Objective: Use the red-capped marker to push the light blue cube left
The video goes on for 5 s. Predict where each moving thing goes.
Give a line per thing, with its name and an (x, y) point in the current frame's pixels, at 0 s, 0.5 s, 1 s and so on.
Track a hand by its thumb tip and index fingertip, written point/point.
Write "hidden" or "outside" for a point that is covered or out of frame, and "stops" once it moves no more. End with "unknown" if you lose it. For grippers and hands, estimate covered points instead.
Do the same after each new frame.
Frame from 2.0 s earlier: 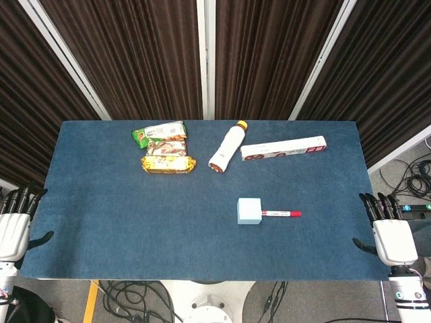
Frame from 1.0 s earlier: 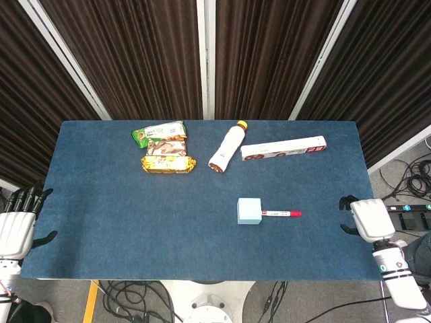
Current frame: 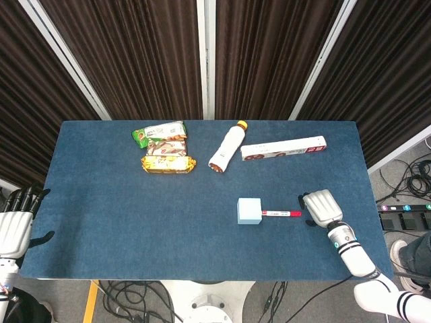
light blue cube: (249, 211) (249, 211) (249, 211) (249, 211) (249, 211) (249, 211) (249, 211) (249, 211) (249, 211) (249, 211) (239, 211)
red-capped marker: (280, 213) (280, 213) (280, 213) (280, 213) (280, 214) (280, 214) (280, 213) (282, 209) (289, 206) (286, 212) (273, 213)
left robot hand: (53, 233)/(49, 190) (53, 233)/(49, 190) (52, 233)/(47, 190) (49, 232)/(44, 190) (50, 233)/(45, 190) (50, 233)/(46, 190) (50, 233)/(45, 190) (50, 232)/(45, 189) (51, 230)/(47, 188) (51, 229)/(46, 187) (44, 229)/(31, 189)
right robot hand: (307, 221)/(303, 207) (298, 219)/(295, 210) (294, 217)/(291, 210) (292, 217)/(289, 210) (291, 217)/(288, 210) (290, 217)/(288, 211) (291, 217)/(288, 210) (292, 214)/(290, 207) (299, 211)/(297, 204) (298, 216)/(296, 208) (285, 217)/(281, 210)

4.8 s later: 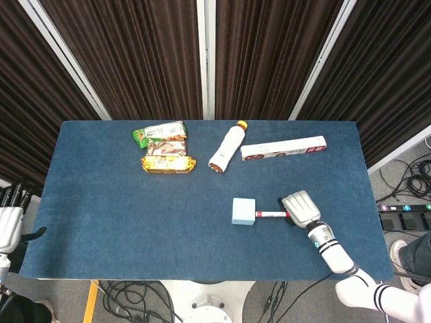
light blue cube: (244, 211) (234, 211) (223, 212) (210, 211) (207, 211) (195, 210) (183, 209) (184, 209) (180, 209) (174, 207) (172, 207)
red-capped marker: (275, 214) (270, 212) (257, 212) (245, 209) (242, 209) (227, 211) (219, 209) (222, 208) (213, 208) (220, 202) (253, 200)
left robot hand: (45, 229)/(34, 188) (42, 229)/(28, 189) (39, 229)/(24, 189) (36, 229)/(22, 189) (34, 230)/(22, 189) (30, 231)/(20, 189) (29, 232)/(19, 190) (29, 232)/(19, 190) (25, 233)/(15, 191) (24, 233)/(14, 192) (35, 234)/(24, 193)
right robot hand: (287, 218)/(284, 211) (282, 216)/(279, 209) (268, 216)/(265, 209) (256, 213)/(252, 205) (253, 213)/(249, 205) (239, 213)/(235, 206) (231, 211)/(226, 204) (234, 211)/(230, 204) (225, 211)/(221, 203) (232, 204)/(227, 197) (266, 204)/(261, 196)

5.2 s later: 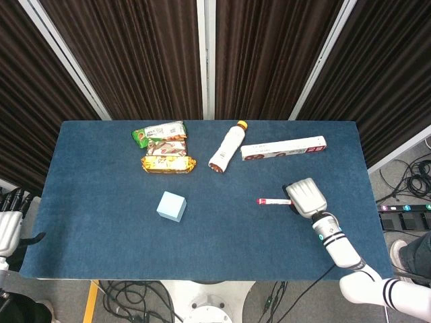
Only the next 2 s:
red-capped marker: (279, 201) (292, 206) (288, 210) stops
right robot hand: (292, 206)/(288, 198) (303, 211)/(300, 203) (300, 213)/(296, 204) (314, 212)/(312, 192) (365, 213)/(370, 171)

